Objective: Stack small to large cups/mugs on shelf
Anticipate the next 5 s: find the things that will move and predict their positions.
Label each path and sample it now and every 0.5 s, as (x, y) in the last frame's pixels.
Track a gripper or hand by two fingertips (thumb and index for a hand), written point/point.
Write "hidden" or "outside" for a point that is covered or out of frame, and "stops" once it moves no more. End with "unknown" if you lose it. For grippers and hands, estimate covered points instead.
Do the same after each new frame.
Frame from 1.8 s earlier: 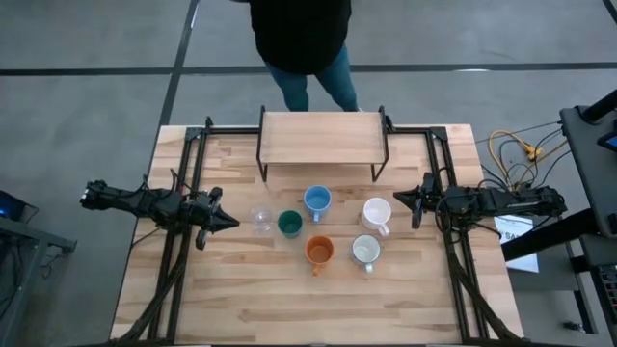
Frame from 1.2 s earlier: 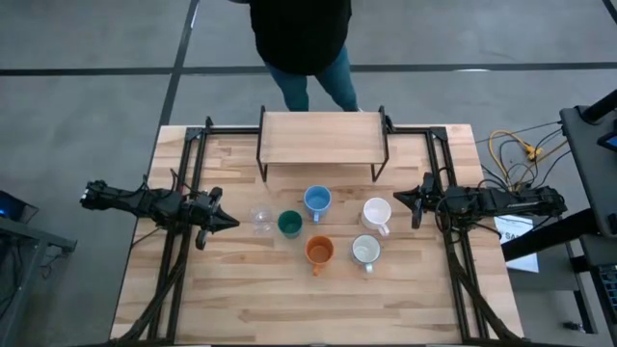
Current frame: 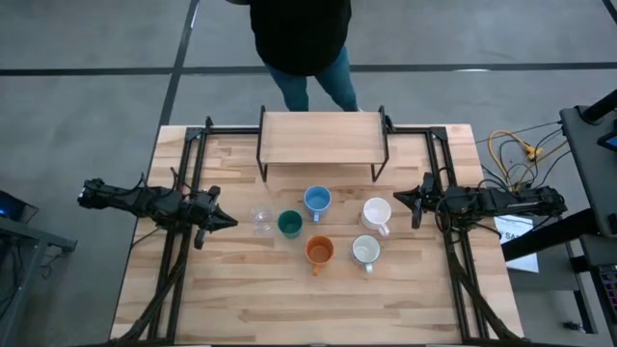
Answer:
robot's right gripper: (393, 194)/(393, 194) (393, 194)/(393, 194) (396, 179)/(396, 179) (430, 145)/(430, 145) (420, 137)/(420, 137) (370, 178)/(370, 178) (349, 182)/(349, 181) (311, 198)/(311, 197) (280, 184)/(280, 184) (274, 198)/(274, 198) (267, 200)/(267, 200)

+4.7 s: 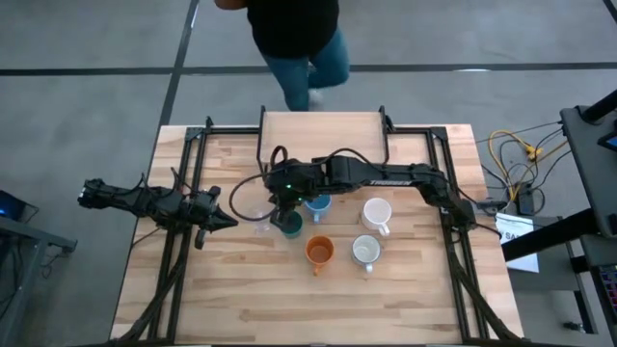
robot's right gripper: (270, 200)/(270, 200) (266, 200)/(266, 200) (266, 206)/(266, 205) (266, 206)/(266, 206) (270, 216)/(270, 216) (279, 220)/(279, 220) (289, 221)/(290, 221) (287, 222)/(288, 219) (287, 226)/(289, 221) stops

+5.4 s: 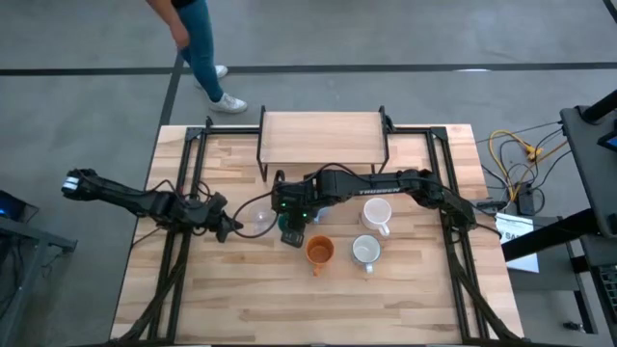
clear plastic cup: (261, 219) (261, 219) (261, 219) (263, 218) (265, 216) (268, 215) (273, 212) (278, 209) stops
hand on the left: (188, 42)/(182, 49) (204, 32)/(199, 40) (209, 27)/(205, 35) outside outside outside outside outside outside outside (257, 63)/(253, 70)
robot's left gripper: (244, 228)/(244, 228) (250, 225)/(250, 225) (250, 226)/(250, 226) (263, 219)/(263, 219) (275, 221)/(275, 221) (276, 210)/(276, 210) (259, 192)/(259, 192) (256, 190)/(256, 190) (263, 196)/(263, 196) stops
robot's right gripper: (287, 229)/(290, 222) (287, 230)/(290, 223) (288, 230)/(290, 224) (288, 231)/(290, 224) (289, 231)/(291, 224) (289, 229)/(291, 222) (283, 216)/(285, 210) (283, 209)/(286, 203) (286, 203)/(290, 199) stops

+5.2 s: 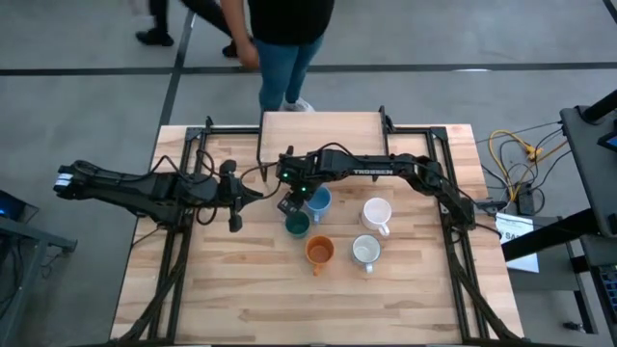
clear plastic cup: (282, 207) (285, 209) (287, 211) (287, 211) (290, 212) (291, 212) (292, 213) (295, 214) (299, 215) (305, 212) (317, 195)
green cup: (298, 225) (302, 225) (306, 225) (307, 225) (307, 225) (308, 225) (309, 225) (317, 223) (326, 222) stops
robot's right gripper: (290, 205)/(294, 200) (290, 208)/(294, 203) (292, 209)/(295, 206) (291, 208)/(293, 205) (296, 207)/(298, 204) (298, 206)/(300, 204) (300, 206)/(301, 203) (300, 204)/(300, 204) (300, 205)/(300, 205) (299, 194)/(299, 194) (320, 187)/(320, 187)

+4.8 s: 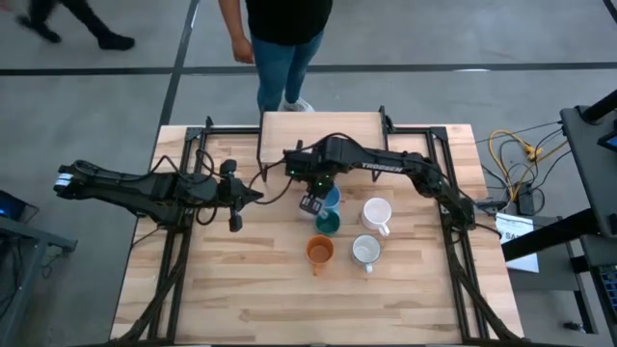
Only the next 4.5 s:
clear plastic cup: (312, 207) (324, 176) (336, 146) (340, 147) (355, 150) (370, 152) (373, 151) (374, 144) (372, 136) (369, 129)
robot's right gripper: (318, 192)/(318, 192) (327, 168)/(327, 168) (347, 133)/(347, 133) (351, 136)/(351, 136) (365, 138)/(365, 138) (380, 144)/(380, 144) (386, 137)/(386, 137) (390, 131)/(390, 131) (376, 119)/(376, 119) (378, 116)/(378, 116)

